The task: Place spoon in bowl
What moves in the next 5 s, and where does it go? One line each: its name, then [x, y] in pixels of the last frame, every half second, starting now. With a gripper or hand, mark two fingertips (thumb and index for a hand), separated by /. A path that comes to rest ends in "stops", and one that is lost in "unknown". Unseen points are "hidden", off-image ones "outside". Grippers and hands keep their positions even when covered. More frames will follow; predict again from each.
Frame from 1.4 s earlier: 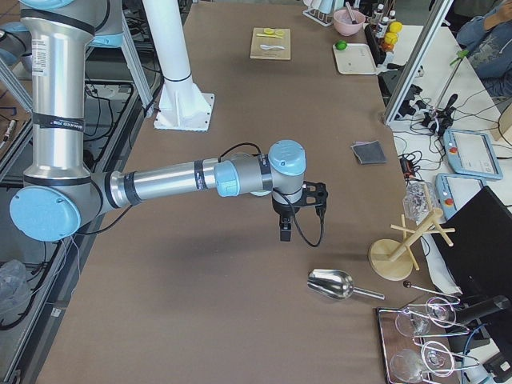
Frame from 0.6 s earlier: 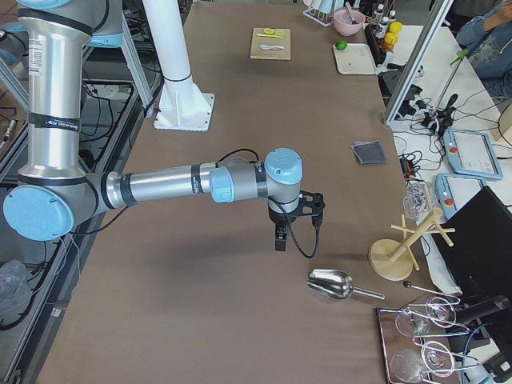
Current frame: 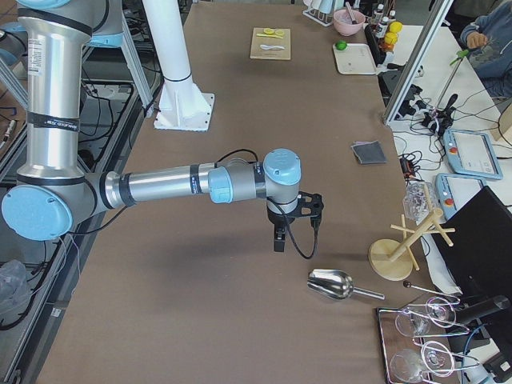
human hand: [483, 36]/[486, 42] [481, 41]/[483, 47] [480, 45]/[480, 52] [478, 50]/[476, 57] stops
robot's left gripper: outside/[291, 5] outside/[291, 7] outside/[290, 6] outside/[290, 5] [295, 1]/[292, 8] [295, 12]/[293, 19] stops
robot's right gripper: [283, 222]/[280, 248] [283, 222]/[281, 248] [283, 218]/[281, 244] [284, 212]/[283, 238] [282, 187]/[283, 211] [276, 169]/[277, 190] [268, 166]/[269, 184] [265, 175]/[265, 191] [263, 181]/[264, 196] [264, 189]/[265, 201] [264, 192]/[264, 193]

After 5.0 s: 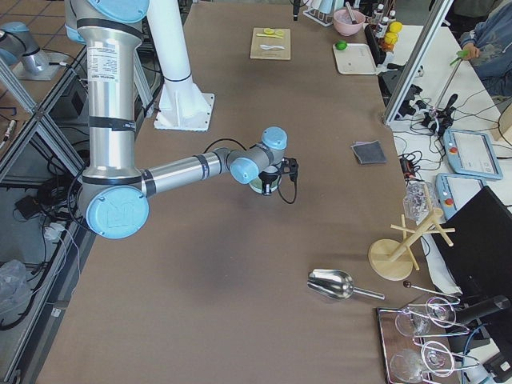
light green bowl: [264, 178] [263, 156] [262, 134] [261, 113] [260, 108] stops
white spoon: [272, 47] [272, 47] [272, 47] [272, 47] [272, 47] [272, 47] [272, 47] [273, 47] [272, 53] [271, 65] [270, 78]
robot's left gripper: [296, 15]/[294, 22] [291, 17]/[290, 24] [286, 26]/[287, 32] [281, 38]/[282, 44] [278, 41]/[279, 47] [276, 44]/[277, 49] [275, 46]/[276, 49] [276, 48]/[276, 49] [277, 46]/[277, 47] [286, 51]/[286, 52] [285, 70]/[286, 71]
robot's right gripper: [264, 191]/[264, 192] [268, 156]/[268, 157] [263, 131]/[263, 132] [259, 121]/[258, 122] [257, 117]/[256, 118] [256, 115]/[256, 116] [258, 107]/[255, 119] [263, 105]/[258, 120] [271, 106]/[265, 123] [277, 126]/[271, 144] [280, 151]/[276, 170]

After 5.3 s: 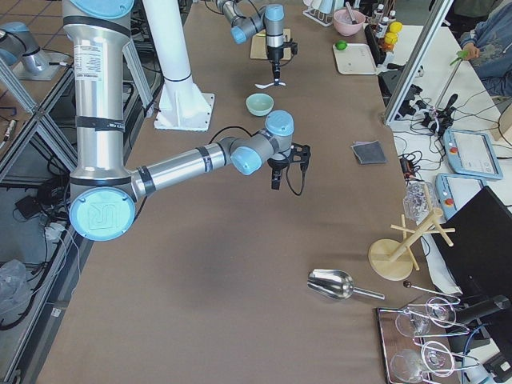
white spoon: [270, 85] [269, 93] [268, 101] stops
robot's left gripper: [276, 85]/[276, 86] [269, 98]/[270, 99] [280, 72]/[279, 79] [293, 32]/[291, 40] [295, 3]/[290, 11] outside outside stops
robot's right gripper: [279, 166]/[276, 186] [275, 186]/[273, 208] [273, 199]/[271, 222] [273, 205]/[271, 228] [273, 208]/[271, 232] [273, 208]/[271, 233] [273, 211]/[270, 236] [274, 221]/[271, 246] [279, 219]/[276, 244] stops

